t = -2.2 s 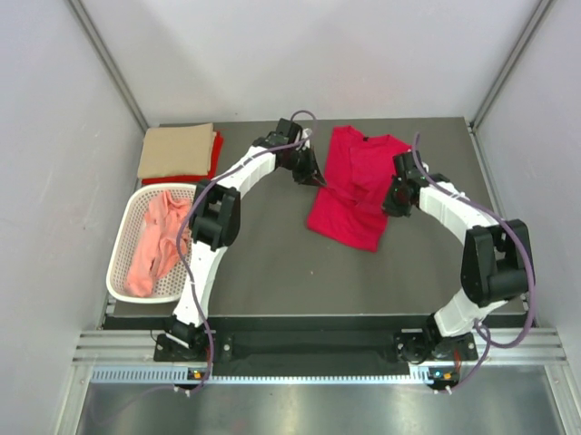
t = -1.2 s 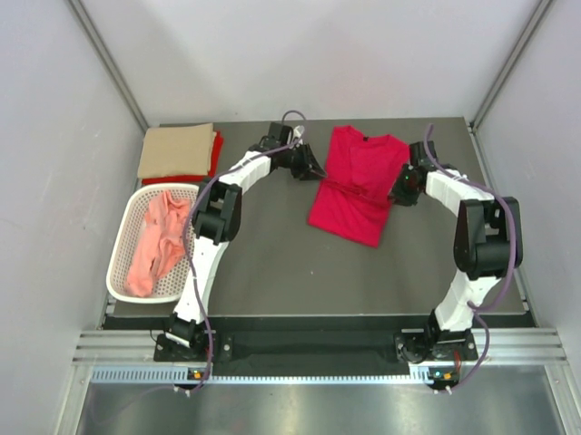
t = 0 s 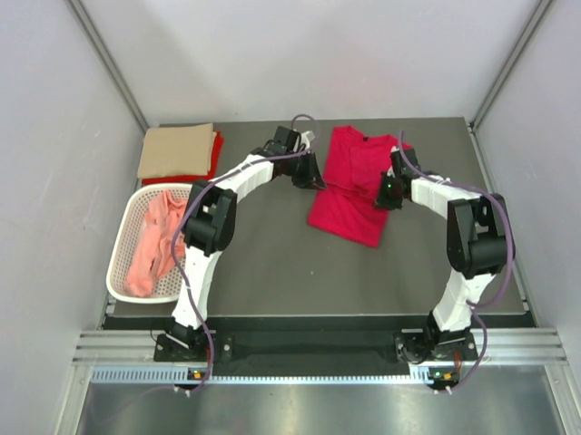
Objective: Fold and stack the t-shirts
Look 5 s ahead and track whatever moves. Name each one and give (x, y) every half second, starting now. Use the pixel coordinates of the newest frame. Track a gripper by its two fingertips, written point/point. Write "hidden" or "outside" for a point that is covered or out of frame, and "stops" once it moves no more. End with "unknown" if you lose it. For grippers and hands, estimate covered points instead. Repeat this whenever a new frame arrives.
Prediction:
crimson t-shirt: (358, 185) (358, 185) (358, 185) (358, 185) (358, 185) (358, 185) (358, 185) (357, 189) (345, 212) stops
robot's left gripper: (324, 188)/(326, 188) (322, 185)/(324, 184) (330, 188)/(331, 188) (332, 189)/(333, 188) (322, 176)/(323, 175) (311, 207)/(314, 206) (311, 220)/(314, 219) (309, 229)/(309, 229) (303, 265)/(303, 265) (298, 251)/(301, 250) (324, 216)/(326, 215)
robot's right gripper: (374, 207)/(374, 207) (377, 189)/(377, 189) (378, 196)/(379, 196) (377, 194)/(379, 195) (379, 193)/(386, 196) (376, 235)/(387, 240) (372, 245)/(383, 249) (378, 251)/(378, 251) (382, 276)/(384, 277) (381, 244)/(386, 246) (371, 220)/(375, 222)

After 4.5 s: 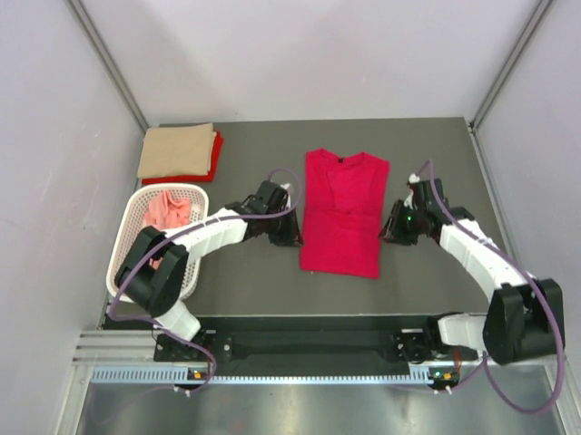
robot's left gripper: (301, 245)/(304, 245) (323, 216)/(326, 216) (317, 209)/(319, 209) (299, 208)/(305, 207) (285, 272)/(294, 270) (293, 272)/(303, 269) (297, 272)/(304, 270) (298, 272)/(298, 272) (295, 267)/(303, 264) (301, 269)/(308, 266) (304, 270)/(304, 270)
robot's right gripper: (380, 238)/(385, 240) (372, 220)/(376, 222) (375, 214)/(380, 216) (383, 222)/(402, 229) (372, 276)/(392, 284) (369, 274)/(386, 283) (366, 271)/(377, 276) (374, 275)/(380, 278) (371, 273)/(380, 278) (374, 274)/(378, 276) (379, 277)/(379, 277)

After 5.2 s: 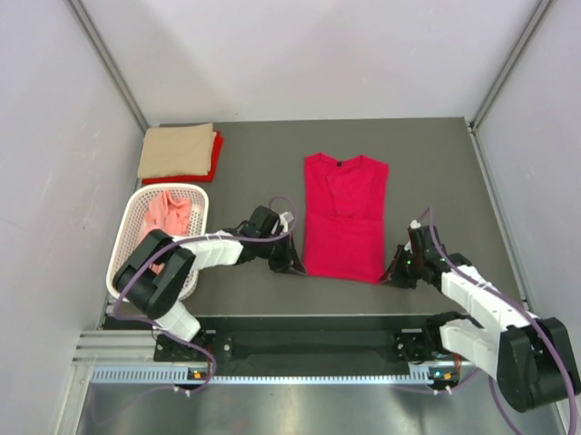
crimson t-shirt: (344, 218) (344, 216) (345, 208) (346, 196) (345, 188) stops
robot's left gripper: (306, 273)/(306, 273) (303, 268)/(303, 268) (306, 249)/(306, 249) (312, 194)/(312, 194) (314, 162)/(314, 162) (315, 149)/(315, 149) (308, 146)/(310, 144) (303, 168)/(305, 167) (311, 200)/(314, 199) (316, 193)/(318, 193) (310, 201)/(312, 200)
robot's right gripper: (382, 280)/(382, 280) (385, 275)/(385, 275) (390, 257)/(390, 257) (388, 208)/(388, 208) (384, 170)/(384, 170) (378, 162)/(378, 162) (381, 157)/(388, 161) (380, 175)/(381, 175) (369, 210)/(369, 211) (364, 194)/(365, 194) (341, 207)/(342, 207)

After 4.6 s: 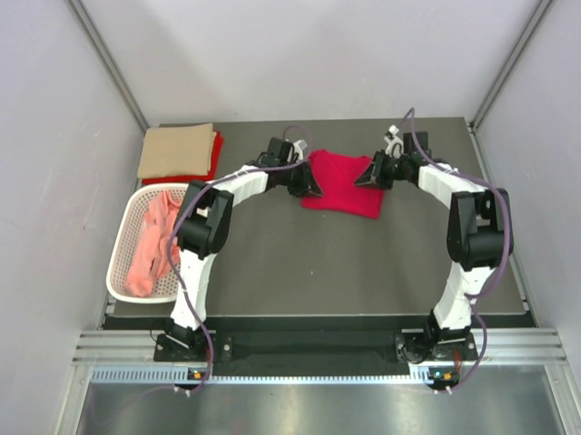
robot's left gripper: (319, 195)/(322, 194) (308, 200)/(310, 199) (322, 161)/(324, 160) (317, 164)/(319, 163) (298, 151)/(302, 148) (293, 178)/(302, 174) (297, 168)/(308, 166) (300, 168)/(313, 166) (298, 185)/(310, 182) (306, 201)/(306, 201) (287, 229)/(297, 226)
robot's right gripper: (354, 184)/(355, 185) (344, 206)/(345, 207) (355, 180)/(356, 181) (366, 182)/(368, 184) (377, 165)/(388, 173) (377, 180)/(394, 190) (367, 178)/(383, 184) (363, 179)/(379, 185) (367, 197)/(384, 203) (371, 213)/(374, 214) (368, 236)/(370, 236)

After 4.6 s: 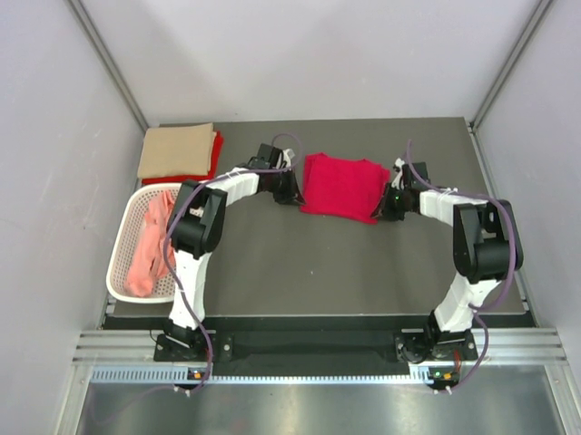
crimson t-shirt: (343, 188) (341, 195) (339, 202) (337, 208) (337, 208) (333, 205) (301, 189) (257, 166) (218, 147) (186, 133) (180, 137)
robot's left gripper: (304, 205)/(304, 205) (282, 227)/(296, 223) (292, 194)/(307, 191) (297, 187)/(311, 184) (301, 185)/(313, 183) (307, 186)/(307, 186) (274, 164)/(274, 164) (236, 139)/(236, 139) (199, 110)/(199, 110) (155, 105)/(155, 105) (153, 115)/(153, 115)
robot's right gripper: (372, 217)/(372, 217) (362, 239)/(370, 240) (356, 237)/(373, 240) (356, 234)/(376, 237) (357, 233)/(376, 235) (357, 233)/(377, 235) (357, 229)/(377, 232) (356, 223)/(376, 226) (357, 217)/(377, 219) stops

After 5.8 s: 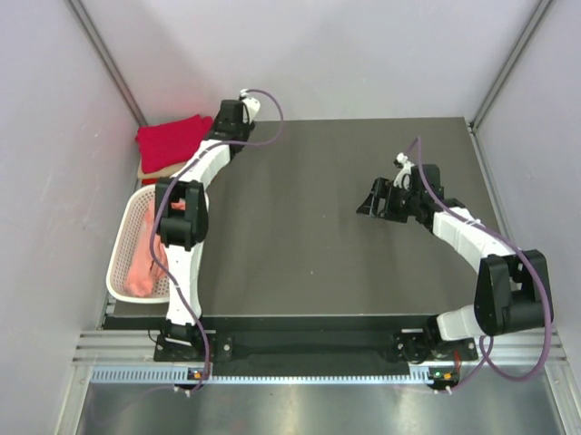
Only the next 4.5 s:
robot's left gripper: (216, 131)/(232, 139) (200, 139)/(214, 148) (204, 143)/(218, 153) (210, 153)/(210, 153) (205, 151)/(205, 151) (206, 164)/(206, 164) (209, 162)/(221, 169) (192, 145)/(192, 145) (188, 171)/(188, 171) (205, 149)/(208, 149)
robot's right gripper: (359, 211)/(378, 214) (360, 211)/(380, 215) (361, 210)/(380, 215) (363, 210)/(382, 215) (363, 210)/(382, 215) (363, 211)/(382, 216) (364, 212)/(383, 216) (368, 211)/(389, 216) (367, 209)/(388, 214) (375, 198)/(401, 204)

